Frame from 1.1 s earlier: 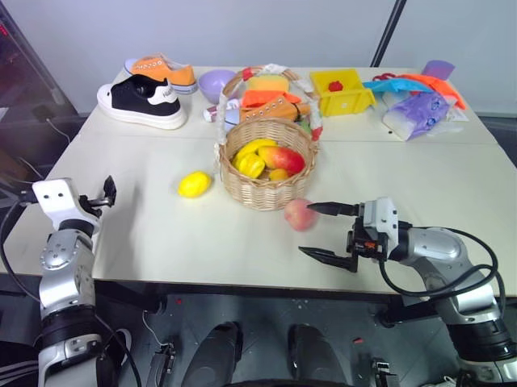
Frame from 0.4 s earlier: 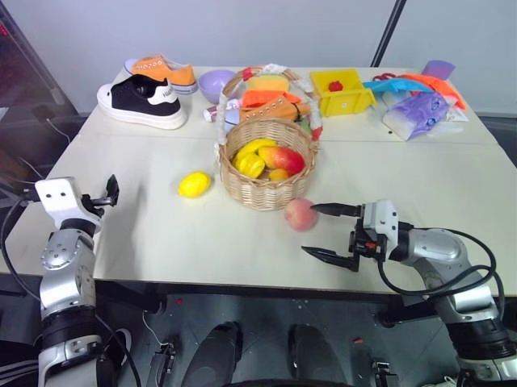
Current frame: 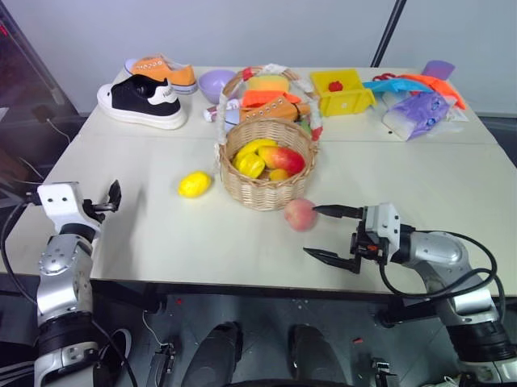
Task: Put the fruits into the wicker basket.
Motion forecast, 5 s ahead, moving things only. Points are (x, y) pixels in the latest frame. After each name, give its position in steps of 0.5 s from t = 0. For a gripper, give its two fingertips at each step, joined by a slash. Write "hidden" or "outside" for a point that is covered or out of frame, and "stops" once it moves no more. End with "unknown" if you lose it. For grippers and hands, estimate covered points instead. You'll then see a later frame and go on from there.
pink peach: (301, 214) (301, 214) (301, 214) (301, 214) (303, 214) (304, 202) (274, 145) (264, 168) stops
left gripper: (116, 180)/(119, 190) (155, 214)/(180, 242) (175, 223)/(195, 258) (186, 225)/(206, 261) (188, 226)/(207, 262) (182, 217)/(204, 251) (168, 199)/(194, 227) (161, 200)/(189, 224) (147, 193)/(179, 210) (155, 178)/(186, 190) (173, 173)/(201, 187)
right gripper: (312, 209)/(303, 248) (334, 195)/(315, 226) (319, 193)/(300, 222) (308, 197)/(291, 225) (307, 200)/(289, 225) (310, 188)/(292, 213) (285, 125)/(262, 150) (298, 166)/(278, 198) (316, 198)/(297, 233) (307, 198)/(290, 236) (299, 193)/(282, 232)

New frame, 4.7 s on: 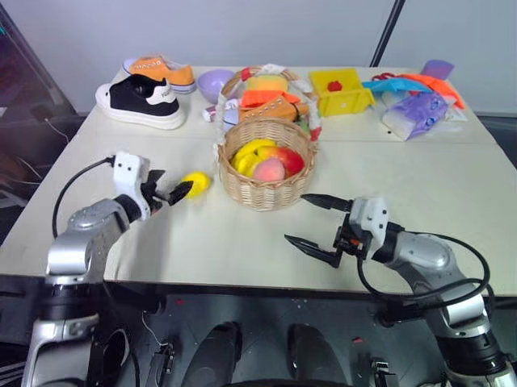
pink peach: (266, 171) (266, 171) (266, 171) (266, 171) (266, 171) (262, 172) (261, 172) (260, 173) (315, 172) (383, 171) (437, 171)
yellow lemon: (194, 185) (194, 185) (193, 185) (224, 145) (250, 129) (257, 146) (256, 146) (254, 146) (317, 146) (394, 147) (456, 149)
wicker basket: (267, 155) (267, 155) (267, 155) (267, 155) (265, 155) (261, 155) (260, 155) (258, 156) (318, 156) (392, 156) (451, 158)
left gripper: (166, 170)/(194, 181) (178, 175)/(207, 191) (186, 176)/(210, 191) (216, 137)/(242, 146) (242, 117)/(272, 128) (248, 140)/(279, 159) (197, 162)/(228, 182) (145, 184)/(177, 206) (160, 186)/(185, 211) (181, 181)/(202, 208) (200, 177)/(216, 207)
right gripper: (300, 196)/(284, 235) (299, 191)/(281, 230) (298, 187)/(279, 224) (313, 175)/(290, 209) (331, 162)/(304, 191) (346, 144)/(314, 168) (332, 131)/(303, 150) (318, 118)/(292, 133) (375, 133)/(360, 141) (452, 144)/(442, 151) (513, 156)/(506, 160)

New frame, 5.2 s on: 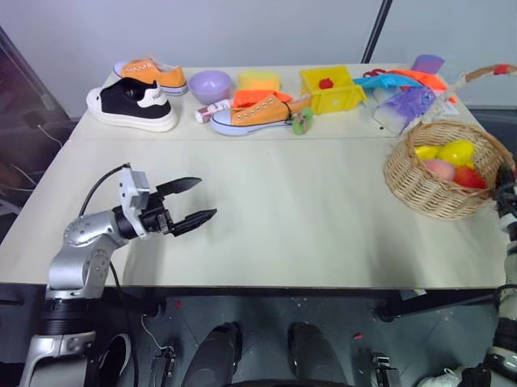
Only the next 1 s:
left gripper: (202, 179)/(217, 210) (195, 178)/(214, 206) (149, 177)/(179, 193)
right gripper: (511, 161)/(503, 164) (515, 165)/(482, 156) (337, 157)/(303, 181)

